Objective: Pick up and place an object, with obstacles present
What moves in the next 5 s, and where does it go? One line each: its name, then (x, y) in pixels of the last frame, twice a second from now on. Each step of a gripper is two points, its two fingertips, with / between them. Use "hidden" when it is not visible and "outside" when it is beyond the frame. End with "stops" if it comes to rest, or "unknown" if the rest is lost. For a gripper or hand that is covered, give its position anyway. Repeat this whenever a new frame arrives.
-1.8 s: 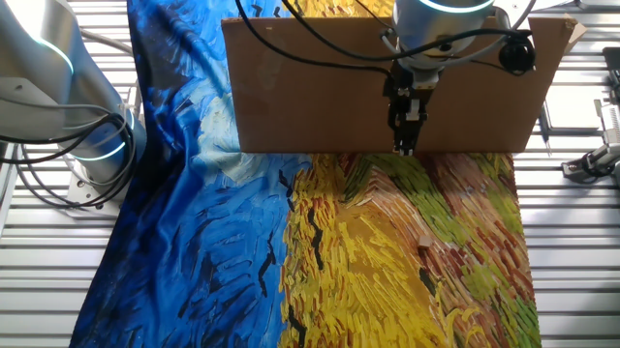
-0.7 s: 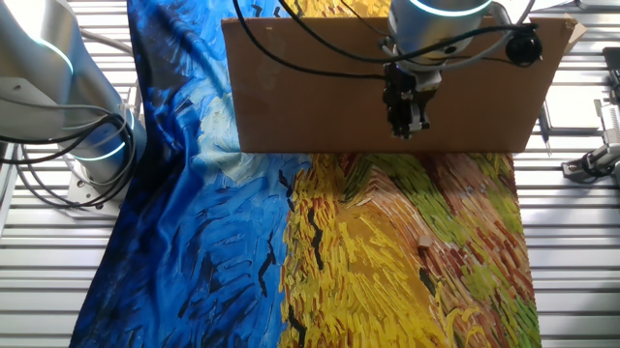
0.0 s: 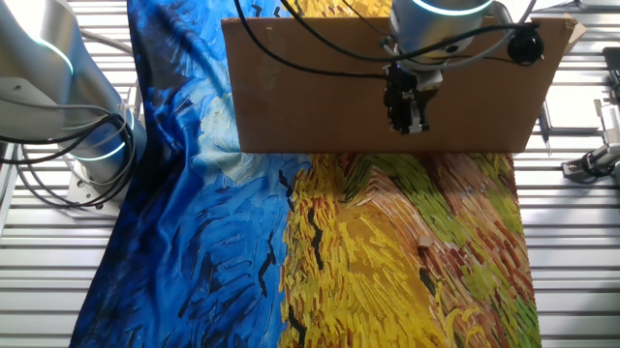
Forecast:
gripper: (394, 126)/(394, 126) (394, 126)/(394, 126) (401, 144)/(401, 144) (419, 175)/(419, 175) (423, 186)/(423, 186) (423, 185)/(423, 185) (421, 185)/(421, 185) (421, 185)/(421, 185) (421, 189)/(424, 192) (418, 212)/(437, 222) (431, 226)/(452, 237)

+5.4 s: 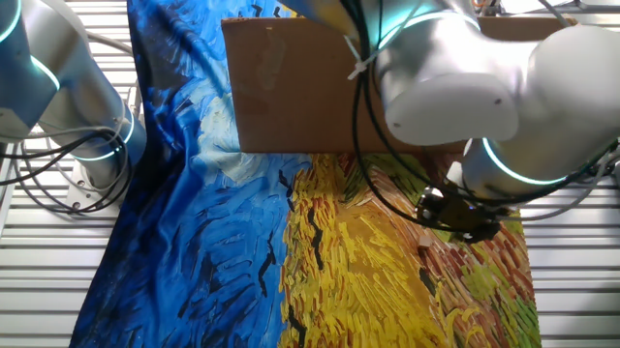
gripper: (428, 226)/(449, 237) (430, 226)/(450, 238) (429, 226)/(450, 238) (428, 232)/(448, 243) (424, 235)/(444, 245) (422, 236)/(441, 246) stops

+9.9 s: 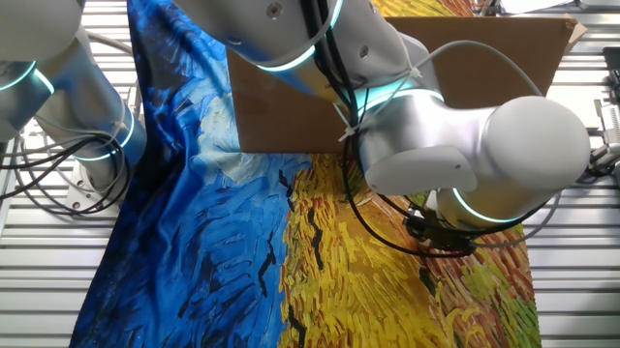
small wooden block: (424, 245) (423, 243) (422, 236) (426, 239) (425, 239) (423, 238) (427, 237) (419, 207) (403, 178) (400, 167) (402, 159)
gripper: (420, 240)/(430, 244) (421, 239)/(429, 243) (419, 234)/(427, 238) (421, 237)/(429, 242) (419, 236)/(428, 241) (419, 236)/(428, 241) (421, 236)/(430, 241) (416, 206)/(425, 211) (396, 169)/(405, 175) stops

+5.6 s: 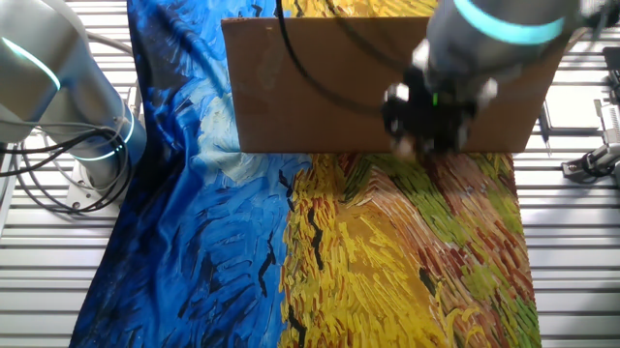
small wooden block: (404, 149) (397, 104) (391, 71) (391, 73) (392, 61) (391, 31) (390, 0) hidden hidden hidden hidden
gripper: (398, 131)/(407, 137) (388, 72)/(396, 79) (387, 68)/(396, 74) (387, 70)/(396, 76) (386, 69)/(395, 75) (392, 24)/(401, 30) outside outside outside outside outside

